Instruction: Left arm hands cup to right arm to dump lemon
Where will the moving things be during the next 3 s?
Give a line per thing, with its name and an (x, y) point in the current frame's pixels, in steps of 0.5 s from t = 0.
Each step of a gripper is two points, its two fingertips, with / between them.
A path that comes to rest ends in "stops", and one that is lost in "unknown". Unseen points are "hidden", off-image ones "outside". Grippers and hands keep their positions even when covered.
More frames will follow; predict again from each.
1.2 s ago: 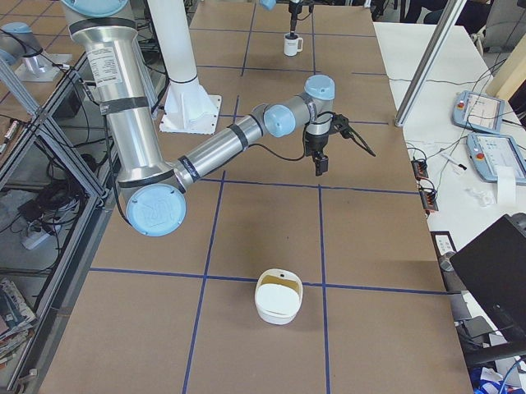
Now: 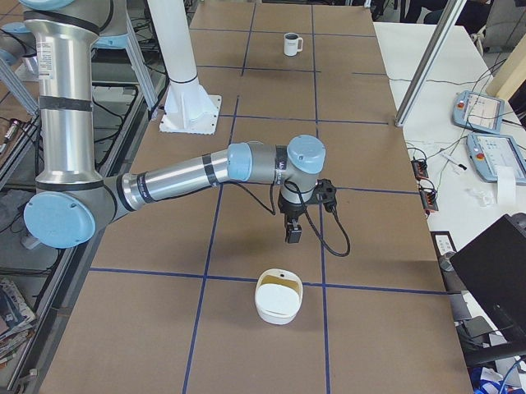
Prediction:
robot's right gripper: (284, 213)/(289, 240) (282, 218)/(286, 244) (274, 226)/(278, 252) (270, 231)/(274, 257) stops

